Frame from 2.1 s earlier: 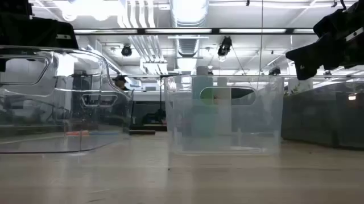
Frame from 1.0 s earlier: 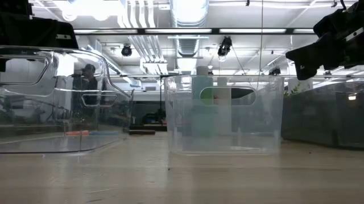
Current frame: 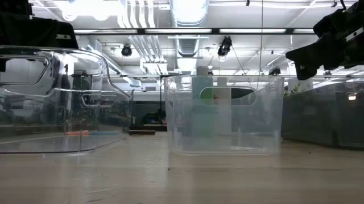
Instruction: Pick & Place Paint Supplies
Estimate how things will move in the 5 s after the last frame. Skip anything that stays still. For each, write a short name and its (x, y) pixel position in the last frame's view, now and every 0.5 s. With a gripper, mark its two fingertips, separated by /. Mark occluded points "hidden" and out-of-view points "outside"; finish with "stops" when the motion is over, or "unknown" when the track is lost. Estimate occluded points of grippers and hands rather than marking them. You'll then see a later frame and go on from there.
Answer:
robot's right gripper: (287, 56)/(287, 56) (287, 56)/(287, 56) (287, 56)/(287, 56) (287, 56)/(287, 56) (287, 56)/(287, 56) (287, 56)/(287, 56) (287, 56)/(287, 56) (285, 57)/(285, 57) (284, 58)/(284, 58) (284, 33)/(284, 33) (278, 29)/(278, 29)

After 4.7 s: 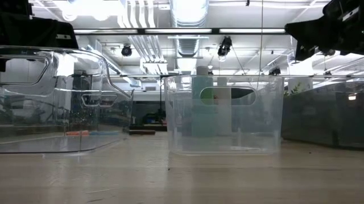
robot's right gripper: (285, 28)/(285, 28) (262, 26)/(262, 26) (213, 17)/(213, 17) (208, 19)/(208, 19) (212, 53)/(212, 53) (201, 46)/(201, 47) (196, 57)/(196, 60) (200, 66)/(201, 68) (198, 71)/(200, 73) (197, 72)/(200, 74) (198, 74)/(201, 76)

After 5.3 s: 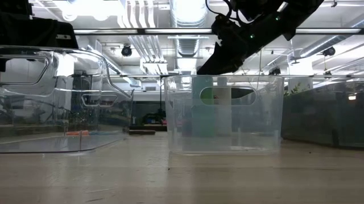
green paint bottle: (203, 103) (203, 103) (202, 102) (199, 86) (203, 65) (220, 65) (221, 77) (219, 93) stops
robot's right gripper: (198, 74)/(200, 76) (197, 72)/(199, 74) (197, 72)/(199, 73) (193, 62)/(195, 64) (209, 16)/(209, 21) (220, 22)/(219, 27) (211, 52)/(212, 55) (211, 57)/(212, 61) (215, 57)/(216, 63) (216, 47)/(217, 54) (223, 24)/(226, 30)

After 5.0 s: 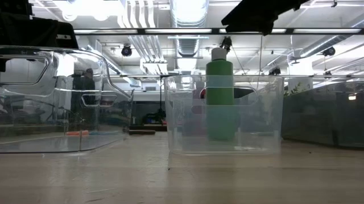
white paint bottle: hidden hidden hidden hidden hidden hidden hidden hidden hidden (209, 61) (200, 30)
robot's right gripper: (223, 24)/(226, 30) (220, 53)/(225, 55) (219, 61)/(225, 64) (216, 76)/(223, 76) (215, 79)/(222, 79) (216, 82)/(224, 82) (218, 82)/(222, 82) (218, 82)/(222, 82) (217, 70)/(221, 71) (209, 30)/(211, 32) outside

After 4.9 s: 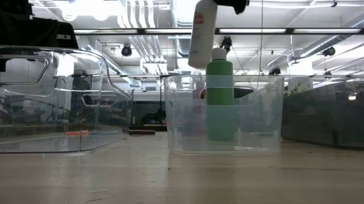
white paint bottle: (203, 31) (186, 27) (187, 45) (185, 65) (192, 79) (191, 89) (191, 94) stops
robot's right gripper: outside/(203, 1) outside (180, 5)/(182, 12) (180, 23)/(182, 29) (187, 40)/(188, 45) (183, 50)/(185, 55) (183, 54)/(185, 58) (182, 55)/(184, 60) (178, 45)/(181, 53) (181, 27)/(186, 32) (194, 56)/(200, 58)

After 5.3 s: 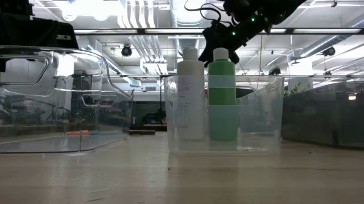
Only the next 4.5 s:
red paint bottle: hidden hidden hidden hidden hidden hidden hidden hidden (208, 19) (218, 4)
robot's right gripper: (198, 62)/(204, 65) (197, 68)/(203, 72) (194, 81)/(201, 84) (194, 87)/(200, 89) (196, 87)/(199, 88) (196, 87)/(199, 88) (196, 78)/(199, 80) (199, 35)/(202, 39) outside outside

